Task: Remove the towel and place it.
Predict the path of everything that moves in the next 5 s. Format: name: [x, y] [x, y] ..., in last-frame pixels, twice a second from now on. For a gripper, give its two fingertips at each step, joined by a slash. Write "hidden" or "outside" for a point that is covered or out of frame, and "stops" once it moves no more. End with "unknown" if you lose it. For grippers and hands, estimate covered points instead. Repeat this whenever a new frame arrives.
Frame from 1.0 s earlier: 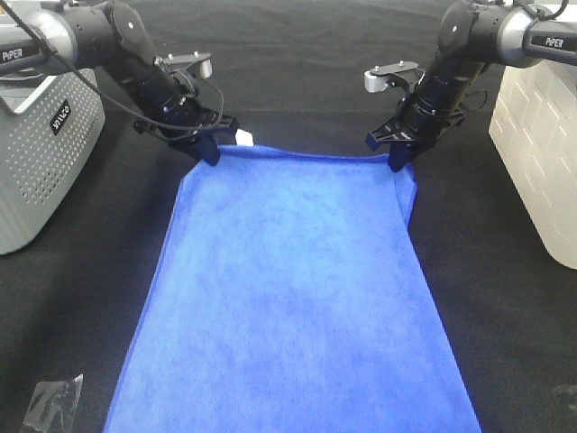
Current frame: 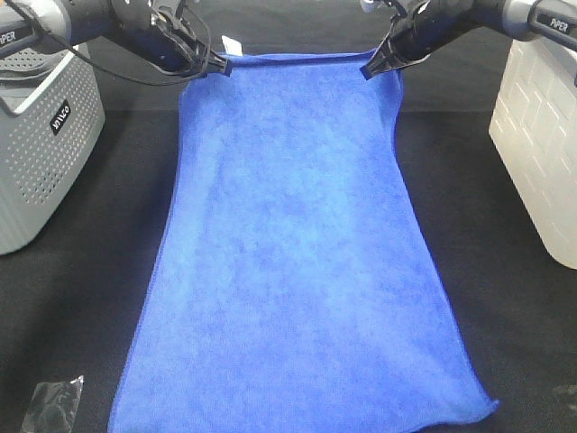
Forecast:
blue towel: [295, 266] [295, 268] [294, 273] [294, 279] [294, 282] stops
left gripper: [227, 75]/[231, 67] [228, 81]/[232, 73] [230, 92]/[234, 84] [232, 103]/[236, 95] [233, 99]/[235, 91] [233, 101]/[236, 93] [230, 87]/[232, 78] [225, 80]/[227, 70] [220, 78]/[222, 67] [231, 90]/[233, 80] [240, 99]/[242, 89]
right gripper: [362, 69]/[367, 78] [360, 76]/[365, 84] [356, 88]/[361, 96] [353, 100]/[358, 108] [354, 98]/[359, 106] [350, 97]/[355, 106] [351, 101]/[358, 112] [354, 105]/[362, 114] [366, 104]/[379, 101] [375, 96]/[403, 91] [375, 97]/[403, 92]

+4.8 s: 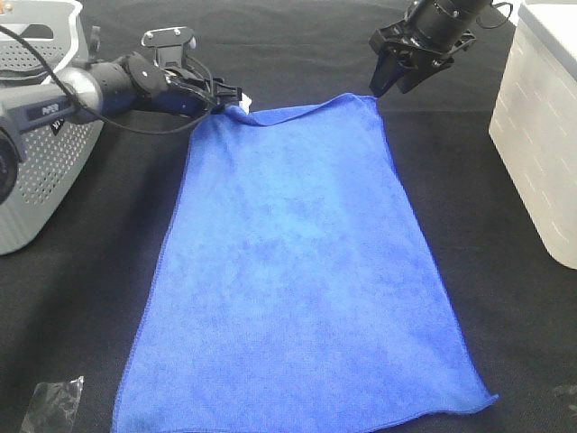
left gripper: [240, 100]/[242, 90] [240, 97]/[242, 88] [228, 83]/[235, 75] [164, 64]/[204, 62] outside outside outside outside outside outside outside
right gripper: [375, 97]/[403, 92] [375, 97]/[403, 92] [380, 88]/[409, 84] [417, 37]/[453, 33] outside outside outside outside outside outside outside

